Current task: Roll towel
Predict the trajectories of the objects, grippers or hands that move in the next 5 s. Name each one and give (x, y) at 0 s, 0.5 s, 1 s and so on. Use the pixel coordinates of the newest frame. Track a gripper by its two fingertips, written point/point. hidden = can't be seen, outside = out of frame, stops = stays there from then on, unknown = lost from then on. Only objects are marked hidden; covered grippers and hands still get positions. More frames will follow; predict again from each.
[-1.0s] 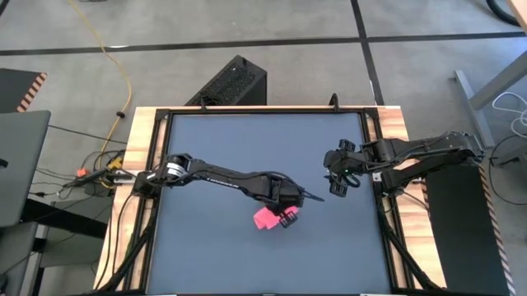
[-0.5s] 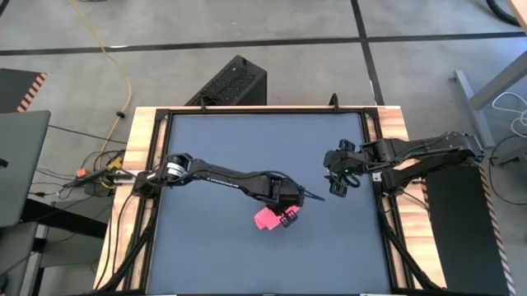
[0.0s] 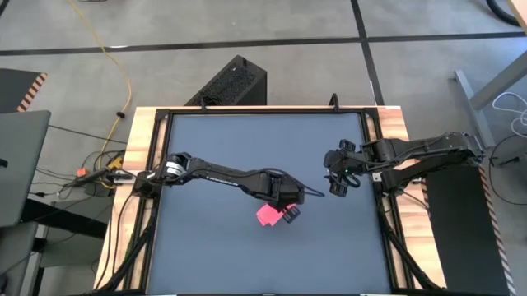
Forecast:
pink towel: (275, 210) (266, 208) (231, 182) (217, 188) (203, 195) (195, 200) (212, 203) (228, 206) (234, 204) stops
robot's left gripper: (283, 202)/(283, 202) (276, 200)/(276, 200) (236, 169)/(236, 169) (195, 177)/(195, 177) (167, 188)/(167, 188) (188, 193)/(188, 193) (219, 205)/(219, 205) (231, 200)/(235, 201) (243, 196)/(251, 200) (254, 188)/(262, 193) (243, 173)/(251, 180)
robot's right gripper: (324, 177)/(328, 164) (327, 178)/(330, 164) (328, 176)/(332, 163) (326, 176)/(330, 163) (325, 174)/(329, 161) (325, 172)/(330, 159) (325, 172)/(330, 159) (325, 174)/(330, 161) (324, 173)/(329, 160) (324, 173)/(328, 161) (326, 166)/(330, 153)

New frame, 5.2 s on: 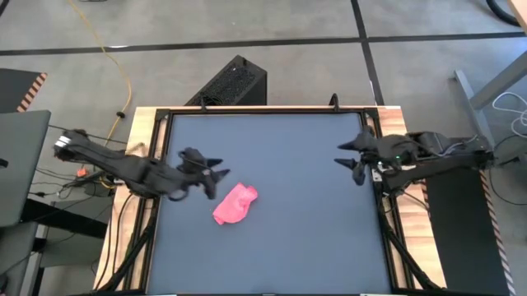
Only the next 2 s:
robot's left gripper: (226, 162)/(233, 171) (201, 159)/(199, 168) (196, 158)/(199, 164) (199, 180)/(195, 193) (204, 180)/(201, 192)
robot's right gripper: (333, 160)/(337, 147) (337, 162)/(340, 152) (345, 156)/(349, 147) (344, 161)/(347, 149) (330, 173)/(331, 160)

